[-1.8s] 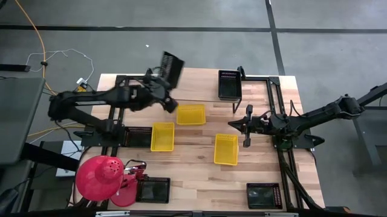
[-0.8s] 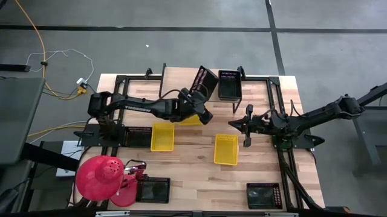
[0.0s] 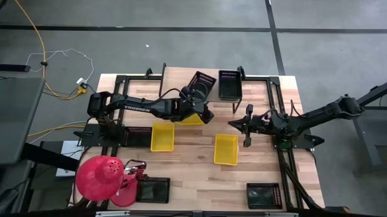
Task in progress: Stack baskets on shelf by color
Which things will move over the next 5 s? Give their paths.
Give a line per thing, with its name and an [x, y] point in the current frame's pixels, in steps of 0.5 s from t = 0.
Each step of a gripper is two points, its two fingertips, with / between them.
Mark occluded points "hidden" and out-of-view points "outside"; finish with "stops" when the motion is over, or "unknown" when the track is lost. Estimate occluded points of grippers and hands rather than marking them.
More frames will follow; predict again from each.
robot's left gripper: [204, 96]/[208, 100] [187, 87]/[189, 89] [180, 87]/[180, 87] [186, 92]/[186, 92] [191, 97]/[191, 97] [191, 96]/[191, 96] [205, 123]/[205, 123] [203, 111]/[203, 111] [202, 105]/[202, 105] [203, 102]/[203, 102] [204, 100]/[204, 100]

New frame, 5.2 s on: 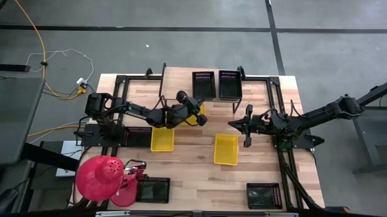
robot's left gripper: [204, 99]/[204, 99] [204, 98]/[204, 98] [200, 117]/[200, 117] [176, 132]/[176, 132] [172, 129]/[172, 129] stops
robot's right gripper: [228, 123]/[228, 123] [228, 123]/[228, 123] [228, 123]/[228, 123] [228, 123]/[228, 123] [228, 122]/[228, 122] [230, 134]/[230, 134] [227, 149]/[226, 144] [251, 178]/[253, 171] [258, 190]/[260, 183] [260, 188]/[261, 181] [261, 187]/[262, 180]

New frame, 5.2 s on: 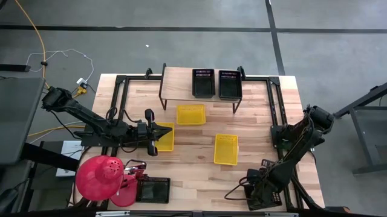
black plastic basket: [262, 195] [241, 180] [218, 154] [206, 107] [202, 79] [205, 76] [204, 77] [202, 80] [203, 82] stops
robot's right gripper: [260, 186]/[261, 180] [257, 181]/[257, 181] [216, 138]/[216, 138] [208, 88]/[208, 88] [212, 75]/[212, 75] [216, 75]/[216, 75] [212, 78]/[213, 78] [212, 78]/[213, 78] [212, 79]/[213, 79] [209, 80]/[215, 79] [222, 90]/[224, 89]

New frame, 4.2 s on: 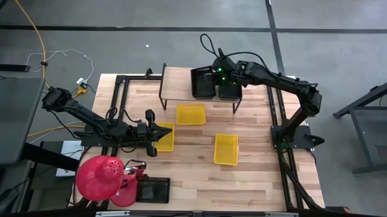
robot's left gripper: [172, 130]/[172, 130] [172, 130]/[172, 130] [172, 131]/[172, 131] [172, 131]/[172, 131] [169, 131]/[169, 131] [169, 131]/[169, 131] [169, 131]/[169, 131] [169, 133]/[169, 135] [151, 126]/[154, 133] [144, 123]/[146, 130] [143, 124]/[144, 131]
robot's right gripper: [211, 79]/[214, 79] [212, 82]/[218, 80] [223, 98]/[223, 98] [229, 121]/[229, 121] [227, 126]/[227, 126] stops

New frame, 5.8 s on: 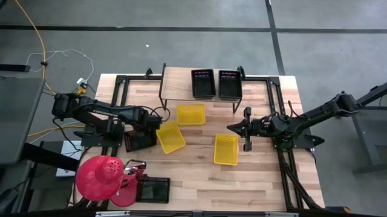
black plastic basket: [140, 139] [148, 131] [159, 121] [177, 104] [196, 87] [206, 77] [203, 78] [202, 80] [203, 82] stops
robot's left gripper: [143, 129]/[143, 129] [147, 120]/[147, 120] [158, 109]/[158, 109] [186, 87]/[186, 87] [195, 66]/[195, 66] [198, 72]/[198, 72] [192, 73]/[192, 73] [191, 74]/[192, 74] [190, 74]/[194, 75] [189, 70]/[195, 73] [185, 91]/[189, 97]

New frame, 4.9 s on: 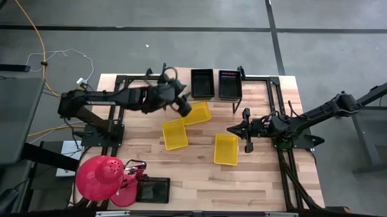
black plastic basket: [153, 190] [153, 190] [153, 190] [153, 190] [153, 190] [153, 190] [153, 189] [154, 187] [155, 186] [162, 181] [185, 158]
robot's left gripper: [186, 86]/[190, 92] [181, 115]/[182, 122] [178, 124]/[178, 131] [179, 136]/[178, 144] [177, 157]/[175, 163] [166, 167]/[163, 173] [161, 174]/[158, 180] [161, 175]/[158, 182] [162, 175]/[161, 177] [168, 174]/[168, 174] [190, 150]/[190, 150]

